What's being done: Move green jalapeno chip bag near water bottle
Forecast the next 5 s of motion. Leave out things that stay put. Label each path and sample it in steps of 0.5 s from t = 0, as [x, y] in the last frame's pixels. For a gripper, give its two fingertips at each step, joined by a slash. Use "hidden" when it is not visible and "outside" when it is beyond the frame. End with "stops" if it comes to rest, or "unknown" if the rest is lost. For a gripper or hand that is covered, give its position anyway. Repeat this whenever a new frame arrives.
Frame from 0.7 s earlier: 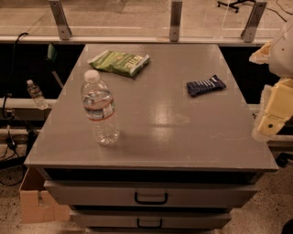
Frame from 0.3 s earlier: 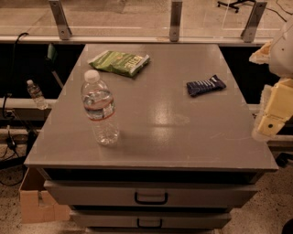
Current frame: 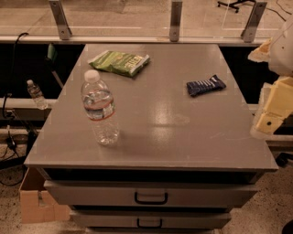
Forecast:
green jalapeno chip bag: [119, 63] [119, 63] [119, 63] [119, 63] [119, 63] [119, 63] [119, 63] [117, 63] [116, 62] [120, 60] [125, 56]
robot gripper with yellow fingers: [257, 135]/[249, 58] [219, 113]/[223, 51] [179, 93]/[190, 45] [169, 90]/[182, 45] [149, 83]/[166, 45] [128, 76]/[148, 45] [114, 74]/[136, 49] [115, 72]/[132, 52] [115, 69]/[128, 55] [121, 65]/[126, 58] [126, 62]/[131, 54]

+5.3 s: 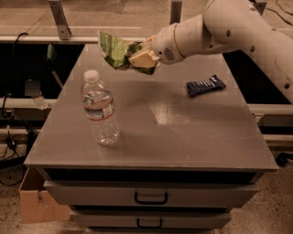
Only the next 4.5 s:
green jalapeno chip bag: [128, 54] [125, 65] [121, 74] [119, 82] [118, 92] [118, 100] [118, 104] stops
robot gripper with yellow fingers: [130, 60]/[135, 52] [127, 71]/[132, 62] [124, 79]/[129, 69] [121, 87]/[126, 77] [119, 96]/[125, 85] [118, 109]/[129, 79] [127, 114]/[142, 72] [146, 113]/[162, 66] [173, 107]/[188, 62] [191, 96]/[209, 49]

